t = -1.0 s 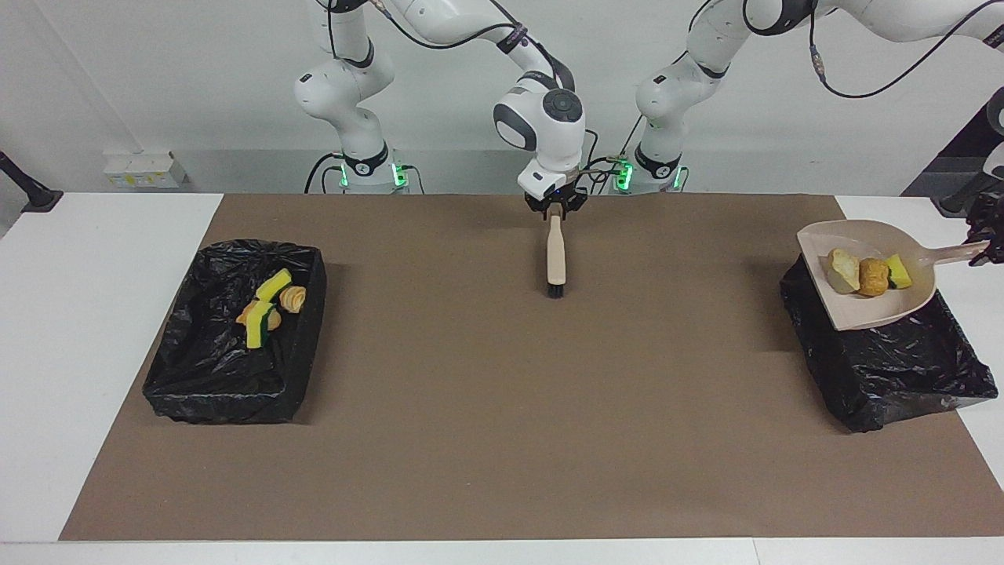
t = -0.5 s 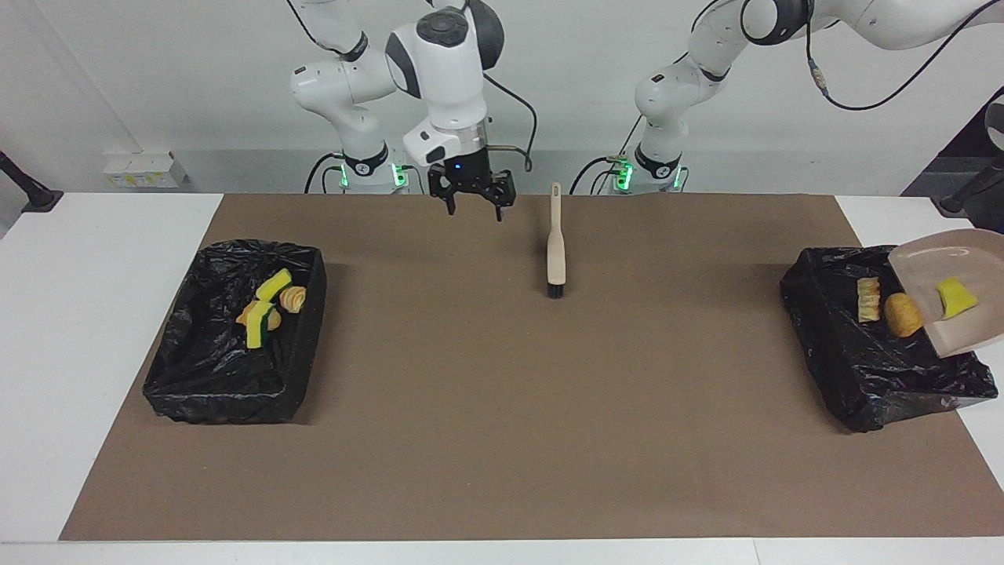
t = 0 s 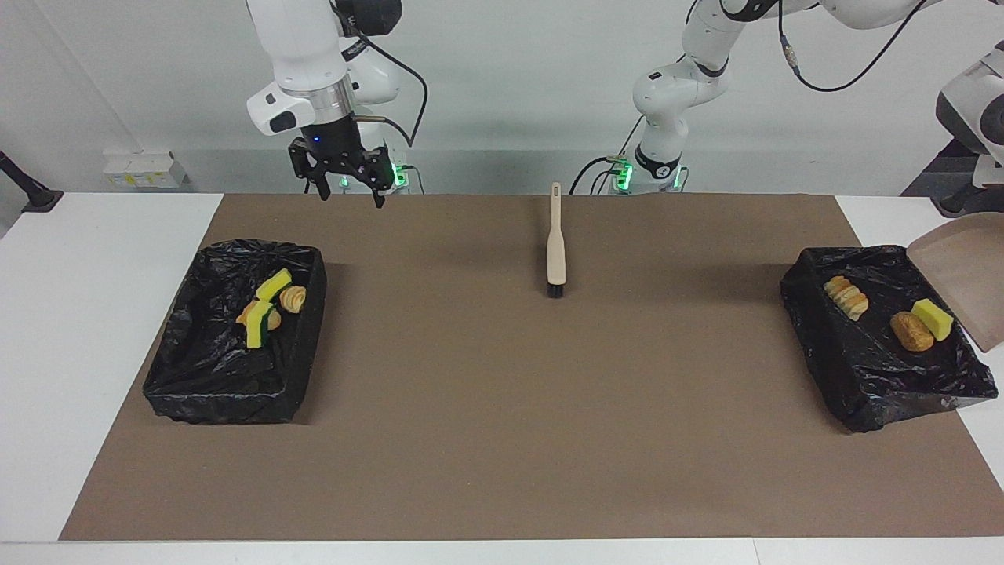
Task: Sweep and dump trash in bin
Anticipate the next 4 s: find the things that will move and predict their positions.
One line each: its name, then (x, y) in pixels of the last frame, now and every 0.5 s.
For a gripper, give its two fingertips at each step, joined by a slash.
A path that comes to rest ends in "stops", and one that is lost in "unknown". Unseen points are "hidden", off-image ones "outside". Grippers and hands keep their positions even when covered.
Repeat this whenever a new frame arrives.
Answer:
beige dustpan: (976, 275) (968, 267) (893, 306) (843, 328) (787, 359) (626, 400) (574, 391) (565, 389) (565, 389)
robot's left gripper: outside outside (952, 231)/(972, 242) (858, 260)/(877, 269) (771, 292)/(789, 298) (629, 320)/(645, 324) (559, 316)/(574, 317) (576, 317)/(620, 315) (693, 324)/(740, 319)
robot's right gripper: (328, 198)/(379, 205) (294, 169)/(350, 176) (276, 171)/(334, 176) (258, 175)/(317, 177) stops

